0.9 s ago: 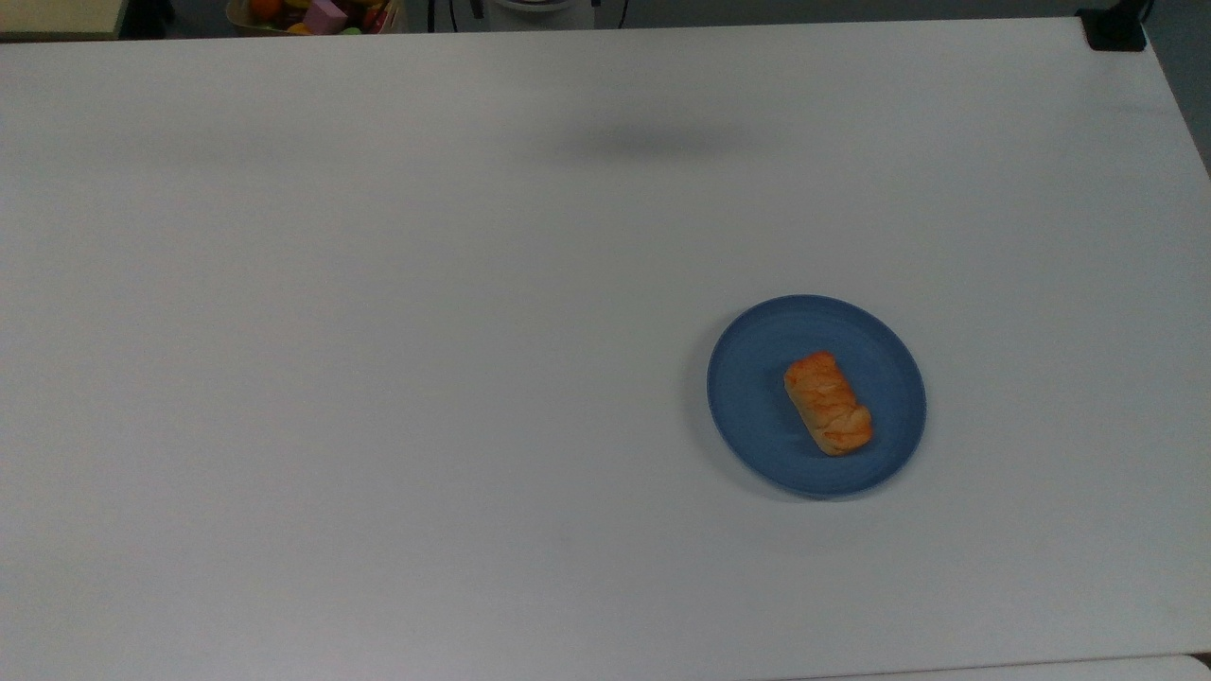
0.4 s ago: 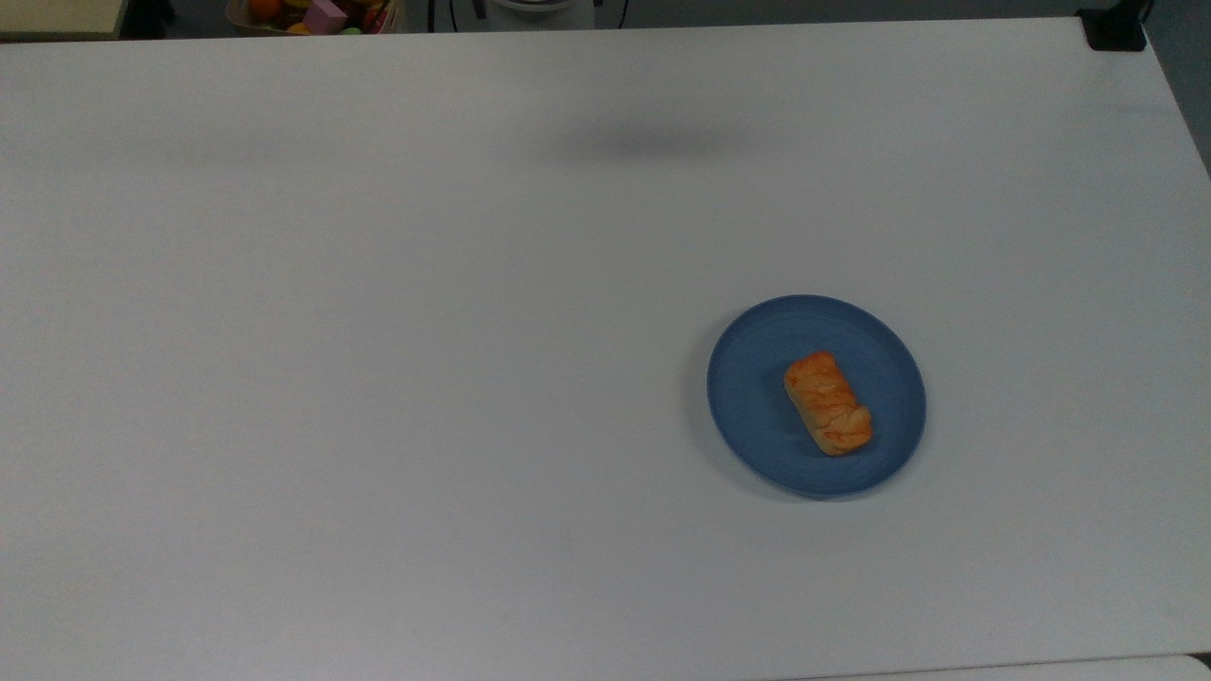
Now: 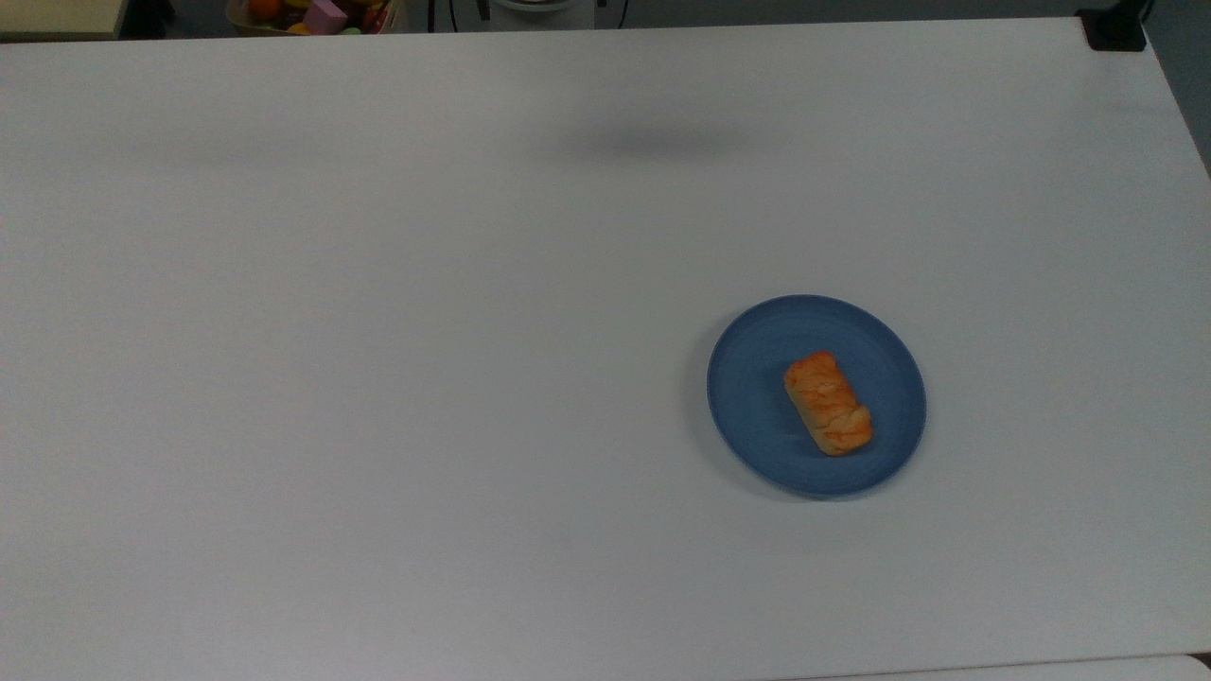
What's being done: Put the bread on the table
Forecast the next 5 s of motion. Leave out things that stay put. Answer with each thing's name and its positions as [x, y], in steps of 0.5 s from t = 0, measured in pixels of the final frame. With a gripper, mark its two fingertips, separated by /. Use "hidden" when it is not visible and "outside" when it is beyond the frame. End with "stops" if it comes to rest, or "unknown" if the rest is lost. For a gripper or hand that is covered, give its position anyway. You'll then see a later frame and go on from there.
golden bread pastry: [829, 403] [829, 403] [829, 403] [829, 403] [829, 403] [829, 403] [829, 403] [829, 403] [833, 406] [794, 363] [659, 306]
black two-finger gripper: [484, 19]/[604, 6] [525, 47]/[637, 30] [647, 125]/[755, 97] [744, 221]/[848, 186] [788, 312]/[889, 279] [798, 371]/[889, 342] [785, 397]/[871, 369] [784, 408]/[854, 384] [798, 407]/[849, 389] [757, 361]/[811, 344] [621, 304]/[680, 289]

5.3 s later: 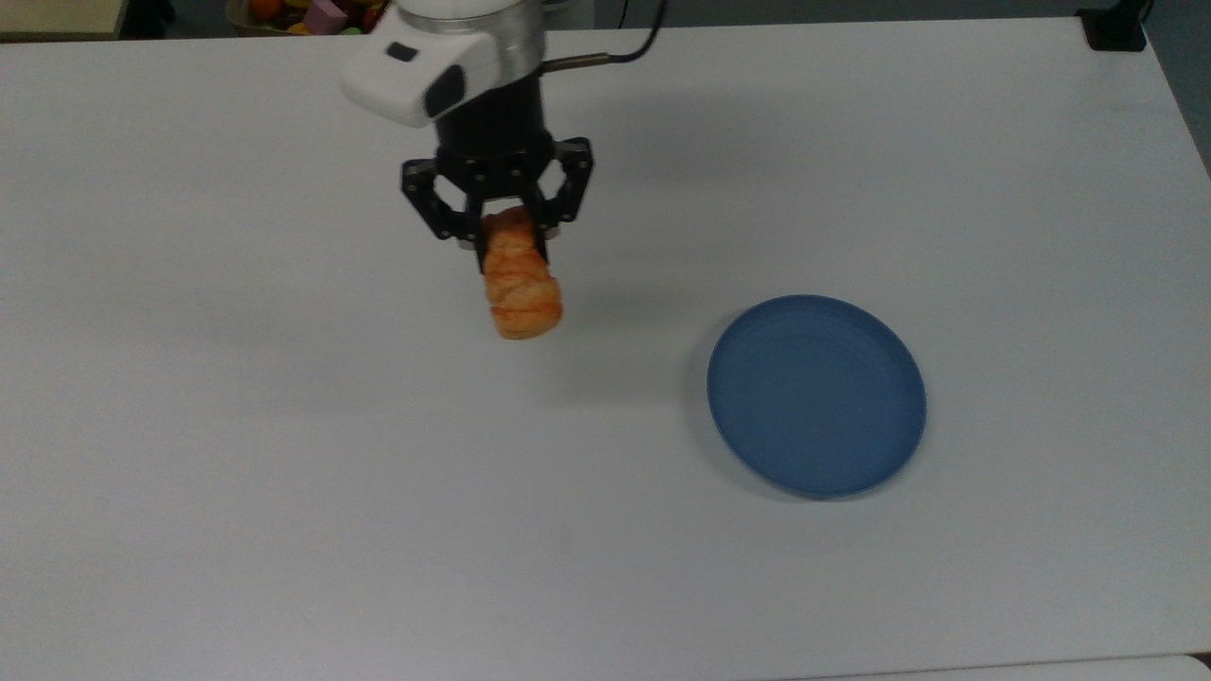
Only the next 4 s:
golden bread pastry: [520, 274] [283, 279] [136, 349] [122, 420] [124, 434] stops
black two-finger gripper: [484, 272]/[545, 261] [250, 267]/[314, 268] [111, 334]/[170, 340] [99, 406]/[154, 414] [86, 416]/[163, 428] [68, 341]/[165, 348] outside outside outside

